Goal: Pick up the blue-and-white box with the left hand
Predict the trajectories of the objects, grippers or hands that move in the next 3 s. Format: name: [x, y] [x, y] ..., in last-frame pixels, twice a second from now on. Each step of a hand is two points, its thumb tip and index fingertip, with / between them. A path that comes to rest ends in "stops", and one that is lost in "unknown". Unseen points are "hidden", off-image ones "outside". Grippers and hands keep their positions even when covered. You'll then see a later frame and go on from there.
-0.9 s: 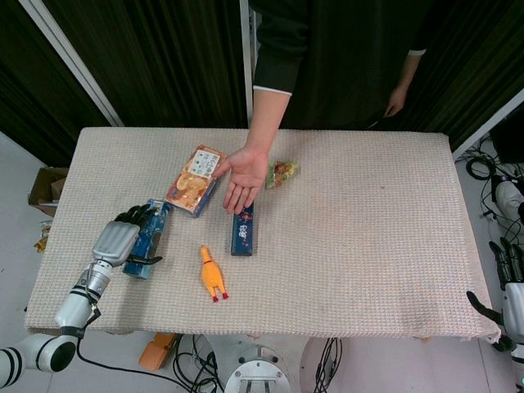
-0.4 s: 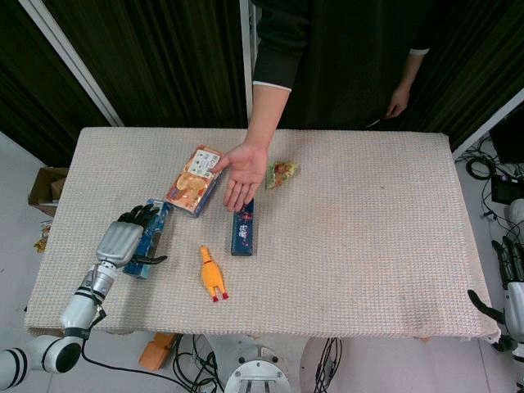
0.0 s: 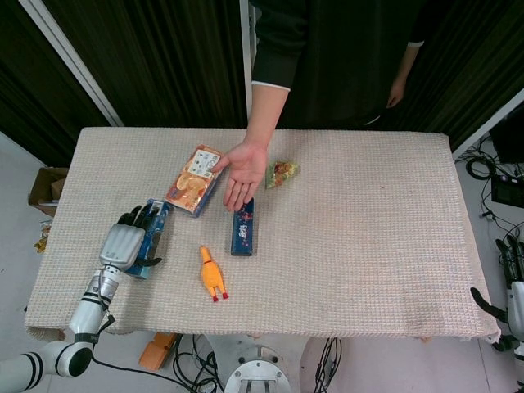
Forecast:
blue-and-white box: [147, 239] [139, 230] [138, 228] [137, 230] [147, 214] [196, 177] [242, 171]
left robot hand: [161, 260]/[157, 209] [133, 256]/[139, 207] [140, 253]/[142, 203] [141, 245]/[140, 209] [151, 228]/[149, 197] [192, 194]/[199, 160] [237, 187]/[252, 154]
right robot hand: [472, 288]/[497, 240] [465, 287]/[488, 239] [463, 290]/[483, 241] [466, 289]/[486, 241] [467, 288]/[488, 240] [468, 286]/[487, 238] [474, 288]/[495, 241]
human hand on the right: [388, 104]/[387, 108] [392, 102]/[392, 106] [395, 101]/[398, 109] [398, 96]/[400, 105] [399, 92]/[400, 101] [397, 94]/[398, 103] [396, 95]/[396, 104]

